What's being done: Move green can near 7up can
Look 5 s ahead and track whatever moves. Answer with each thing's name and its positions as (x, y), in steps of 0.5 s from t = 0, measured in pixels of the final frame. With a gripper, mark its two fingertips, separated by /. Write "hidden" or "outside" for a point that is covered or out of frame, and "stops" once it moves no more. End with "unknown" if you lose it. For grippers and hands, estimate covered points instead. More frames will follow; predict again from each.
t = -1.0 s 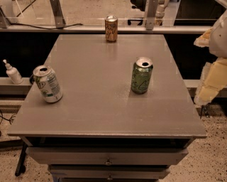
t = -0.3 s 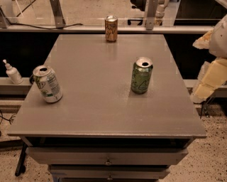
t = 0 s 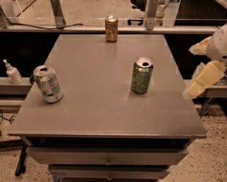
green soda can: (142, 75) (142, 75) (142, 75) (142, 75) (142, 75) (141, 70) (141, 65) (135, 67) (132, 71) (116, 79) (98, 87)
white robot gripper with yellow fingers: (186, 96)/(190, 50) (174, 92)/(180, 55) (158, 90)/(162, 58) (146, 92)/(148, 61) (135, 91)/(139, 63) (132, 80)/(136, 61) (130, 71)/(135, 57) (124, 75)/(129, 59) (121, 79)/(125, 62) (104, 87)/(109, 70) (85, 96)/(91, 78)

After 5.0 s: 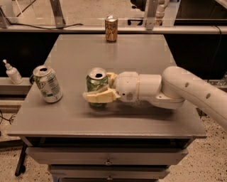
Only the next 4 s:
green soda can: (98, 87) (85, 86) (74, 86) (72, 86) stops
white robot gripper with yellow fingers: (85, 96)/(91, 78) (72, 94)/(78, 77) (62, 94)/(68, 77) (60, 94)/(66, 77) (60, 94)/(66, 77) (61, 99)/(68, 74) (63, 109)/(73, 68) (77, 100)/(89, 60) (99, 84)/(108, 43)

